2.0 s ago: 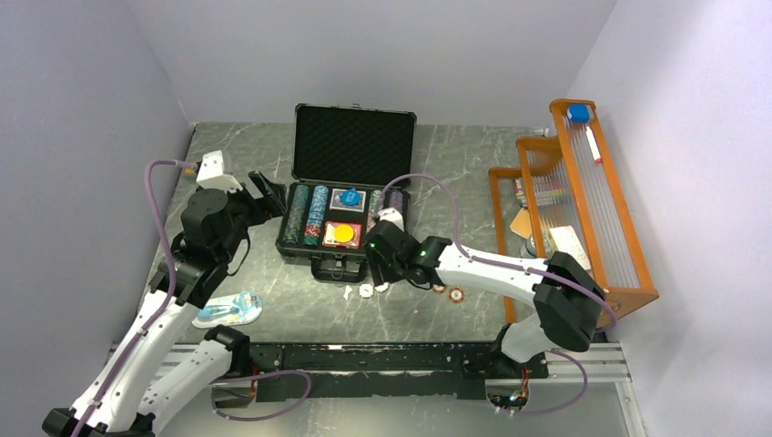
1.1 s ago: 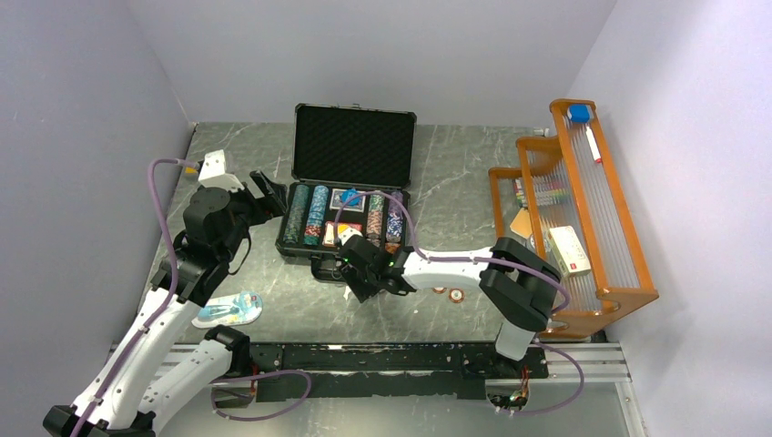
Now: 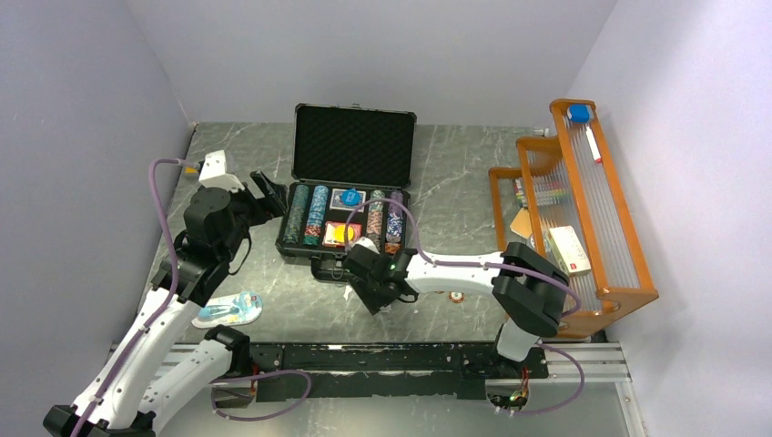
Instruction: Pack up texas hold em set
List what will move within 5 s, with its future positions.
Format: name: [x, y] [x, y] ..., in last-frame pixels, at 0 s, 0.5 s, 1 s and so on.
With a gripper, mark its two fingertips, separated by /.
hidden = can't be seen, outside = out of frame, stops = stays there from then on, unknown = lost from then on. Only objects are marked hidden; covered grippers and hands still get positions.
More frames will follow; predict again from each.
robot's right gripper: [373, 305]/[391, 291] [376, 283]/[398, 275] [376, 286]/[393, 281] [377, 286]/[392, 281] [377, 286]/[393, 281] [376, 299]/[395, 292] [377, 293]/[398, 287] [377, 289]/[391, 285] [378, 288]/[393, 284] [378, 299]/[393, 294] [376, 305]/[394, 298]

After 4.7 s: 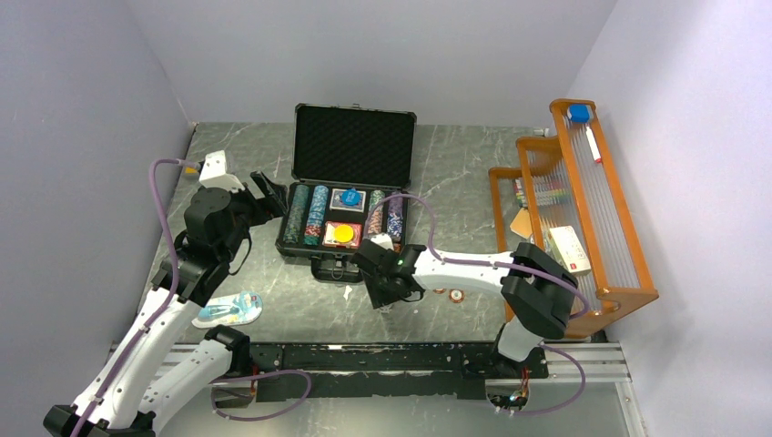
robot's right gripper: [377, 303]/[392, 298] [376, 304]/[399, 296] [380, 276]/[404, 272] [386, 271]/[400, 269] [392, 280]/[406, 277] [386, 288]/[400, 284] [379, 301]/[393, 296] [375, 306]/[396, 296] [377, 310]/[399, 297] [377, 308]/[389, 300] [374, 294]/[387, 288]

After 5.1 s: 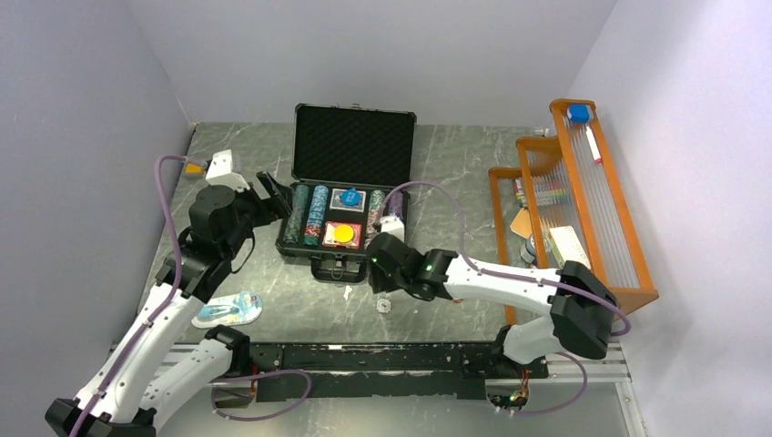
white poker chip: [381, 292] [380, 240] [369, 234] [367, 233] [372, 231] [380, 229] hidden [370, 244] stops
robot's left gripper: [259, 195]/[292, 189] [312, 218]/[335, 218] [357, 235]/[374, 240] [375, 232]/[379, 234] [370, 233]/[371, 233] [370, 253]/[371, 253] [368, 252]/[369, 253] [365, 245]/[367, 249] [362, 237]/[365, 242] [358, 236]/[365, 246] [367, 237]/[370, 242]
robot's right gripper: [372, 280]/[386, 276] [379, 228]/[391, 232] [369, 226]/[378, 233] [368, 225]/[376, 233] [385, 205]/[403, 220] [416, 218]/[435, 232] [421, 225]/[440, 238] [420, 232]/[439, 245] [420, 232]/[439, 245] [420, 233]/[439, 246] [412, 242]/[424, 249]

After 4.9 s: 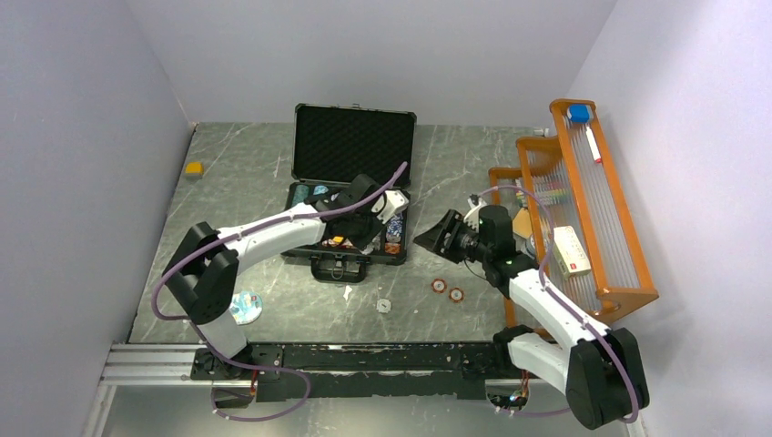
robot's left gripper: [367, 237]/[370, 242] [360, 226]/[366, 232] [348, 231]/[357, 235] [345, 223]/[354, 226] [335, 214]/[344, 216] [311, 192]/[324, 194] [307, 192]/[320, 195] [308, 193]/[320, 195] [306, 192]/[320, 195] [295, 193]/[326, 198] [291, 194]/[323, 197]
robot's right gripper: [415, 239]/[427, 246] [382, 257]/[394, 261] [366, 249]/[377, 251] [369, 246]/[374, 247] [369, 236]/[370, 236] [369, 242]/[369, 241] [375, 247]/[375, 246] [374, 245]/[376, 241] [370, 238]/[381, 226] [373, 290]/[397, 274] [374, 307]/[395, 294]

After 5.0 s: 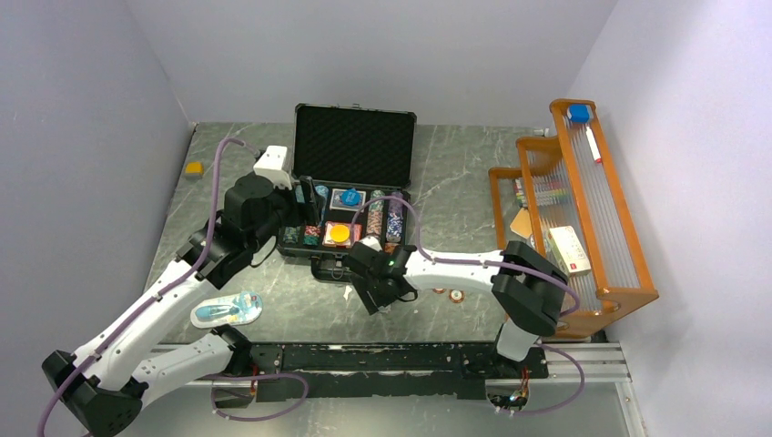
white poker chip: [384, 305] hidden hidden hidden [389, 249] [382, 245] [380, 244] hidden hidden hidden hidden
robot's left gripper: [291, 194]/[323, 198] [290, 195]/[322, 199] [294, 203]/[326, 205] [330, 233]/[354, 238] [370, 247]/[385, 252] [377, 242]/[383, 244] [378, 244]/[379, 244] [378, 230]/[378, 231] [375, 249]/[376, 249] [369, 247]/[369, 247] [362, 239]/[365, 244]
robot's right gripper: [373, 307]/[394, 295] [375, 308]/[388, 301] [378, 298]/[391, 292] [390, 268]/[404, 267] [388, 244]/[399, 249] [379, 236]/[388, 242] [378, 233]/[393, 243] [416, 216]/[432, 229] [425, 229]/[439, 243] stops

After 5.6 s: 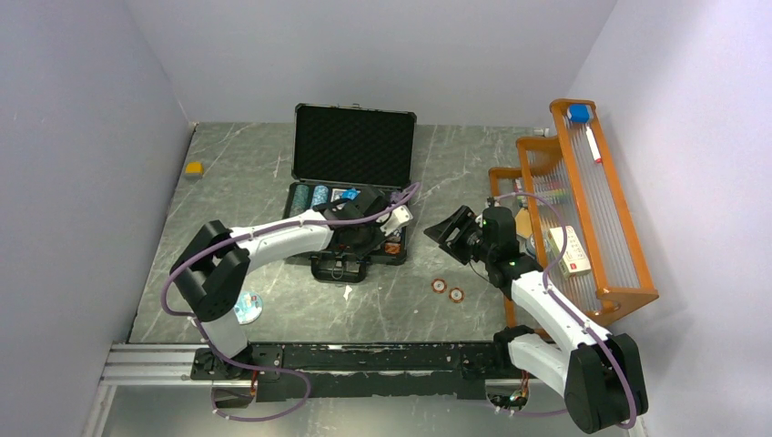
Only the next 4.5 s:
orange poker chip: [438, 286] [438, 286] [438, 286] [438, 286] [438, 286] [437, 286] [441, 280] [452, 279] [461, 291] [457, 292]
robot's left gripper: [363, 240]/[368, 248] [360, 234]/[371, 250] [362, 224]/[375, 239] [347, 200]/[373, 217] [338, 201]/[366, 217] stops
robot's right gripper: [427, 231]/[440, 244] [427, 232]/[441, 244] [432, 239]/[449, 251] [430, 254]/[454, 260] [426, 278]/[450, 280] [428, 282]/[447, 283] [434, 280]/[448, 281] [455, 270]/[469, 275] [461, 286]/[475, 293] [453, 287]/[468, 294]

